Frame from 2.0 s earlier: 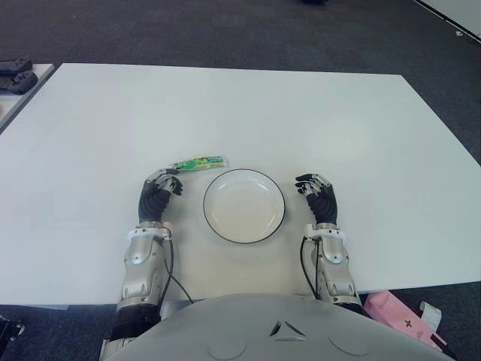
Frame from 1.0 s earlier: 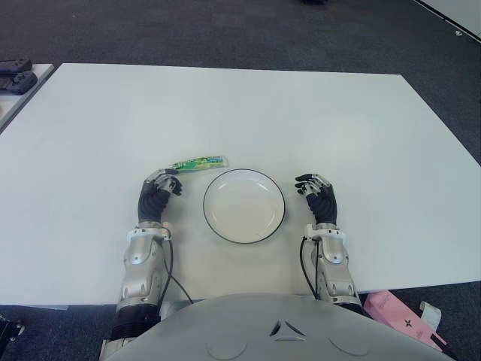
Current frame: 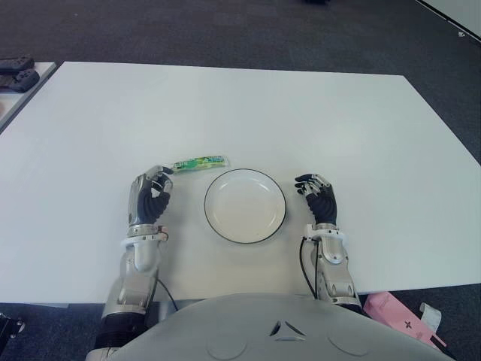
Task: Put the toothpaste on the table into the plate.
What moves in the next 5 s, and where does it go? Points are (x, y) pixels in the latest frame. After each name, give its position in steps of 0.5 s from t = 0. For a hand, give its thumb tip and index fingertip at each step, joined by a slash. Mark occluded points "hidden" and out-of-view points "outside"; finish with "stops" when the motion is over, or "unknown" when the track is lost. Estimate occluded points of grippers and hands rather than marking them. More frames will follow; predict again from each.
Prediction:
left robot hand: (169, 183)/(173, 172) (175, 164)/(169, 146) (181, 149)/(175, 127) (190, 146)/(188, 126) (197, 153)/(197, 134) (199, 162)/(202, 143) (202, 172)/(207, 152) (202, 179)/(210, 159) (201, 183)/(211, 162) (202, 182)/(214, 163) (202, 177)/(214, 162)

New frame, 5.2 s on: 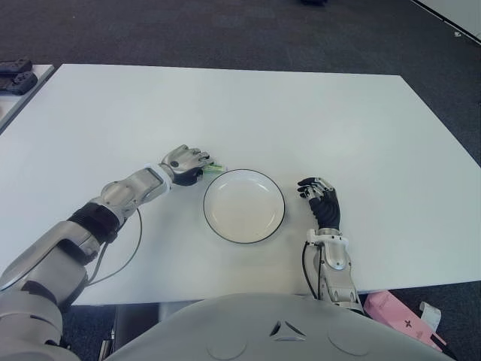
green toothpaste tube: (200, 168) (199, 167) (198, 165) (195, 162) (203, 146) (226, 156) (250, 170) (256, 186) (260, 196) (260, 209) (262, 212)
left robot hand: (201, 174)/(213, 162) (201, 173)/(212, 162) (200, 171)/(210, 161) (199, 166)/(208, 158) (207, 153)/(216, 141) (230, 164)/(240, 152) (250, 180)/(263, 168) (254, 196)/(268, 184) (255, 204)/(272, 190) (256, 216)/(278, 188) (258, 225)/(281, 181)

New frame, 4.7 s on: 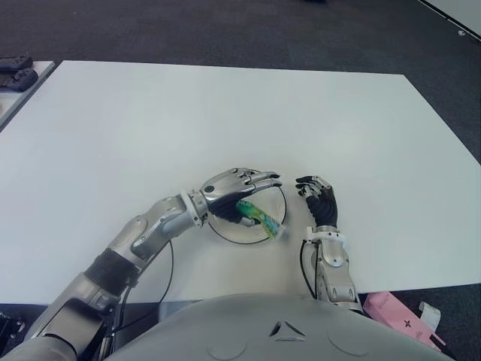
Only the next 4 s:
green toothpaste tube: (258, 215) (263, 211) (263, 207) stops
left robot hand: (256, 223)/(282, 183) (257, 222)/(277, 178) (245, 195)/(248, 159) (232, 170)/(220, 143) (203, 165)/(192, 150) (182, 169)/(174, 158) (178, 175)/(171, 165) (175, 176)/(174, 168) (179, 178)/(186, 172)

